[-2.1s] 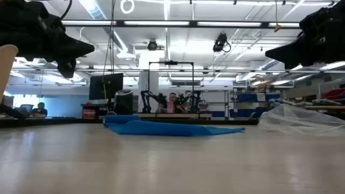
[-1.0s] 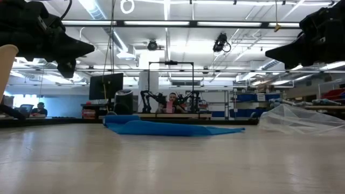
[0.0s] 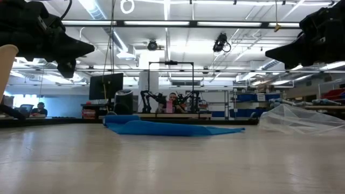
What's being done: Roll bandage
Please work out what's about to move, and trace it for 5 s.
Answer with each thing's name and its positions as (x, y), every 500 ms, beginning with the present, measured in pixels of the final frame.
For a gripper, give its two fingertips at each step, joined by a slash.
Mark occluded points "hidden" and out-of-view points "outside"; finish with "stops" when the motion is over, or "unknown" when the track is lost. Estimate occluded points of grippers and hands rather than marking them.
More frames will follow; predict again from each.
blue bandage: (164, 127) (164, 127) (164, 127) (164, 127) (164, 127) (164, 127) (164, 127) (164, 127) (166, 127) (177, 123) (202, 109)
robot's left gripper: (93, 49)/(93, 48) (95, 42)/(95, 42) (92, 23)/(91, 21) (126, 47)/(124, 40) (179, 74)/(180, 70) (205, 107)/(209, 104) (205, 120)/(209, 119) (208, 129)/(213, 128) (212, 131)/(214, 131) (225, 104)/(225, 104) (237, 58)/(237, 58)

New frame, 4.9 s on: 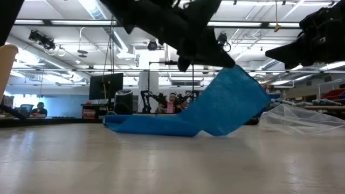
blue bandage: (202, 110) (200, 110) (203, 108) (222, 108) (221, 150) stops
robot's left gripper: (235, 63)/(235, 63) (224, 54)/(224, 54) (192, 69)/(193, 69) (253, 41)/(257, 33) (289, 23)/outside outside (107, 54)/(107, 53) (112, 84)/(113, 82) (106, 104)/(116, 96) (109, 122)/(121, 116) (110, 122)/(121, 116)
robot's right gripper: (266, 54)/(266, 54) (266, 54)/(266, 54) (266, 54)/(266, 54) (266, 54)/(266, 54) (266, 54)/(266, 54) (266, 54)/(266, 54) (266, 54)/(266, 54) (265, 55)/(265, 55) (266, 41)/(265, 41) (266, 33)/(266, 33) (266, 33)/(266, 33)

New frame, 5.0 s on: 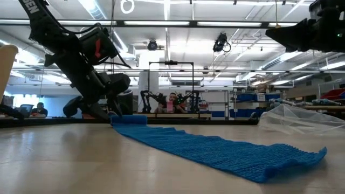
blue bandage: (222, 150) (222, 149) (220, 148) (216, 147) (213, 145) (210, 142) (204, 134) (201, 125) (201, 122) (201, 119) (201, 116)
robot's left gripper: (110, 122)/(121, 116) (116, 126)/(127, 121) (120, 126)/(127, 124) (127, 123)/(128, 122) (133, 116)/(134, 116) (144, 104)/(145, 103) (155, 85)/(156, 85) (178, 55)/(178, 55) (176, 47)/(176, 47) (175, 47)/(175, 48) (177, 43)/(177, 44)
robot's right gripper: (266, 33)/(266, 33) (266, 34)/(266, 34) (266, 35)/(266, 35) (266, 36)/(266, 36) (266, 35)/(266, 36) (266, 35)/(266, 35) (255, 37)/(255, 38) (222, 30)/(222, 30) (218, 28)/(218, 28) (218, 27)/(218, 27) (213, 29)/(213, 29)

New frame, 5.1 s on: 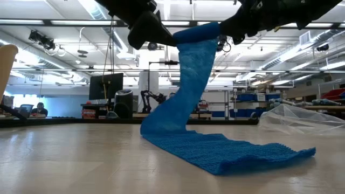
blue bandage: (201, 116) (201, 116) (201, 118) (200, 113) (199, 111) (199, 113) (202, 121) (206, 130) (209, 138) (212, 144) (213, 145)
robot's left gripper: (177, 44)/(177, 44) (178, 44)/(178, 44) (184, 34)/(184, 34) (179, 38)/(179, 39) (176, 41)/(176, 41) (175, 38)/(176, 38) (174, 37)/(174, 37) (168, 12)/(168, 12) (165, 10)/(165, 10) (158, 75)/(159, 75) (166, 112)/(166, 112)
robot's right gripper: (213, 29)/(213, 29) (212, 30)/(212, 30) (212, 39)/(212, 39) (218, 20)/(218, 21) (215, 24)/(215, 24) (213, 28)/(213, 28) (212, 25)/(212, 25) (214, 23)/(214, 23) (214, 35)/(214, 35) (228, 81)/(228, 81) (243, 103)/(243, 103)

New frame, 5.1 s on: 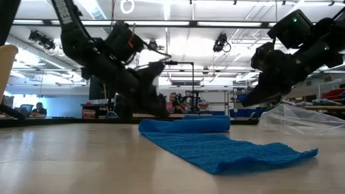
blue bandage: (213, 145) (213, 145) (212, 144) (212, 145) (212, 145) (212, 145) (213, 143) (214, 140) (216, 138) (214, 134) (214, 134)
robot's left gripper: (169, 117)/(169, 117) (178, 122)/(178, 122) (179, 122)/(179, 122) (178, 123)/(178, 123) (178, 123)/(178, 123) (178, 123)/(178, 123) (186, 111)/(186, 111) (196, 87)/(196, 87) (195, 88)/(195, 88) (196, 87)/(196, 86) (196, 84)/(196, 84)
robot's right gripper: (243, 104)/(243, 104) (231, 122)/(231, 122) (223, 124)/(223, 124) (223, 123)/(223, 123) (225, 126)/(225, 126) (223, 118)/(223, 118) (222, 117)/(222, 117) (220, 103)/(220, 103) (226, 86)/(226, 86) (230, 75)/(230, 75) (226, 77)/(226, 77)

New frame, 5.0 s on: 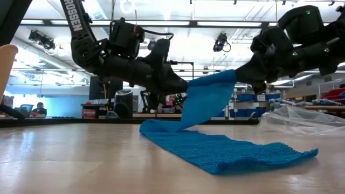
blue bandage: (214, 134) (203, 119) stops
robot's left gripper: (195, 83)/(195, 83) (188, 39)/(188, 39) (182, 19)/(182, 19) (182, 41)/(182, 41) (182, 47)/(182, 47) (182, 47)/(182, 47) (182, 47)/(182, 46) (182, 46)/(182, 46) (183, 43)/(183, 43) (182, 39)/(182, 39) (181, 35)/(181, 35)
robot's right gripper: (226, 77)/(226, 77) (223, 52)/(223, 52) (214, 35)/(214, 35) (217, 28)/(217, 28) (218, 42)/(217, 44) (218, 43)/(217, 43) (218, 42)/(217, 42) (217, 42)/(217, 42) (218, 42)/(218, 42) (216, 41)/(216, 42) (216, 35)/(216, 35)

